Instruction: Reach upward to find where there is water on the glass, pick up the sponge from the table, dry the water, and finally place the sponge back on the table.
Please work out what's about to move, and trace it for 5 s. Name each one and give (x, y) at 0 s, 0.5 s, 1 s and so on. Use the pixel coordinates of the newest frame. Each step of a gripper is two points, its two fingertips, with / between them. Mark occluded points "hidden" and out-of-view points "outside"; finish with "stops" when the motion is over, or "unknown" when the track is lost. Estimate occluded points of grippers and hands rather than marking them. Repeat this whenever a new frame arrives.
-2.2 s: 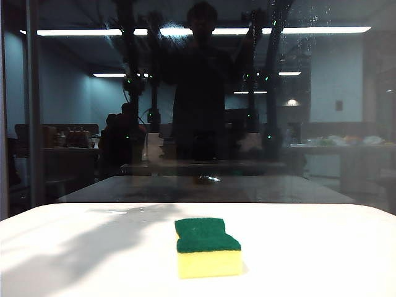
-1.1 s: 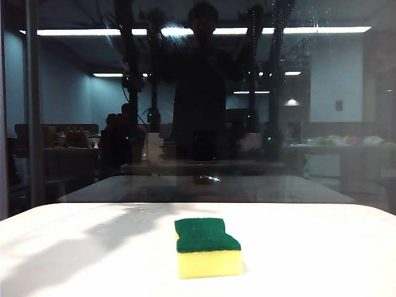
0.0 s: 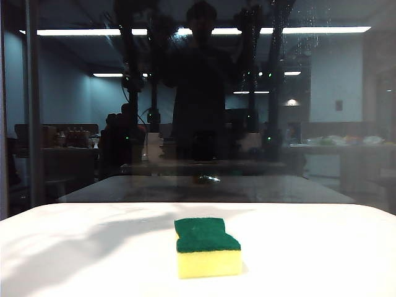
robot's right gripper: outside outside outside outside outside outside outside outside outside (331, 10)/(382, 39) (268, 130)/(322, 160)

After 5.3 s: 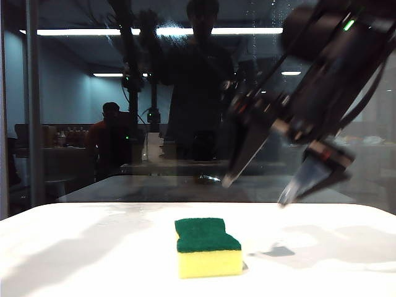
green and yellow sponge: (207, 247) (207, 247) (207, 247) (203, 246) (203, 244) (203, 146) hidden hidden hidden hidden hidden
robot's right gripper: (219, 177)/(272, 203) (194, 209)/(248, 236) (164, 215)/(219, 240) (181, 239)/(211, 251) (193, 242)/(196, 244) (190, 133)/(193, 135) outside outside outside outside outside

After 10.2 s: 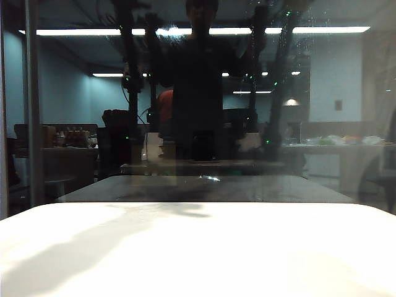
green and yellow sponge: hidden hidden (224, 8) (272, 5) (322, 1) hidden hidden hidden hidden hidden hidden

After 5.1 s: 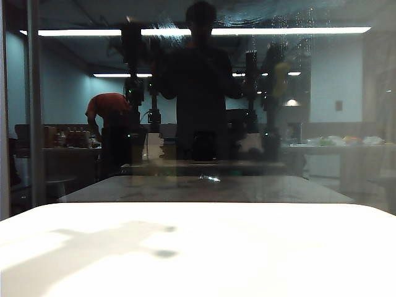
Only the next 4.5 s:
green and yellow sponge: hidden hidden (383, 136) (300, 177) (280, 220) (276, 231) (267, 244) stops
robot's left gripper: outside outside outside outside outside outside outside outside outside (20, 8)/(20, 8)
robot's right gripper: outside outside (374, 123)/(377, 124) (287, 165)/(289, 165) (265, 206)/(268, 207) (257, 207)/(278, 216) (255, 195)/(282, 206) (282, 132)/(284, 133) (347, 75)/(349, 76) outside

